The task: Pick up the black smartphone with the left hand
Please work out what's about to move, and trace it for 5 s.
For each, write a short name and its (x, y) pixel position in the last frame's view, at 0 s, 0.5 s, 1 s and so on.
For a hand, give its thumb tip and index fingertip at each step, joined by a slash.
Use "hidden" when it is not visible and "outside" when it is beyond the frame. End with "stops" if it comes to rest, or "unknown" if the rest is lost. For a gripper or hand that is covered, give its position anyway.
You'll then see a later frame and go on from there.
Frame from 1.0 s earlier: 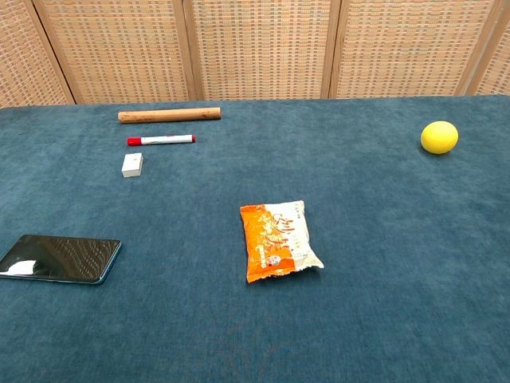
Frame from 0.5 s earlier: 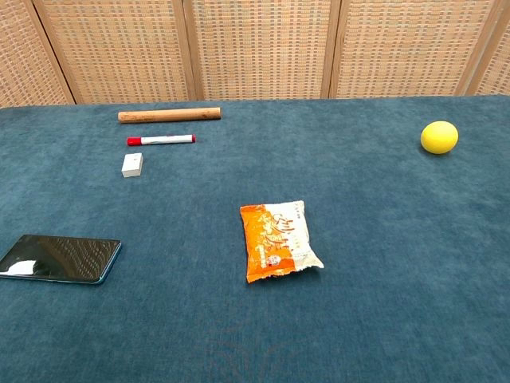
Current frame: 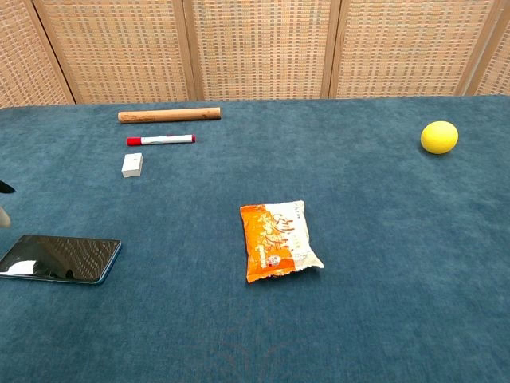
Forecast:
black smartphone with light blue back: (60, 259) (60, 259) (60, 259) (60, 258) (61, 258) (61, 257) (62, 253) (65, 237) (69, 208) (72, 190) (74, 193)
left robot hand: (0, 279)/(8, 224) (17, 298)/(53, 250) (34, 281)/(74, 240) (49, 279)/(86, 242) (52, 285)/(87, 246) (51, 282)/(83, 243) (54, 277)/(85, 241) (57, 251)/(86, 228) (61, 204)/(81, 188) (48, 163)/(61, 133) (33, 158)/(41, 102)

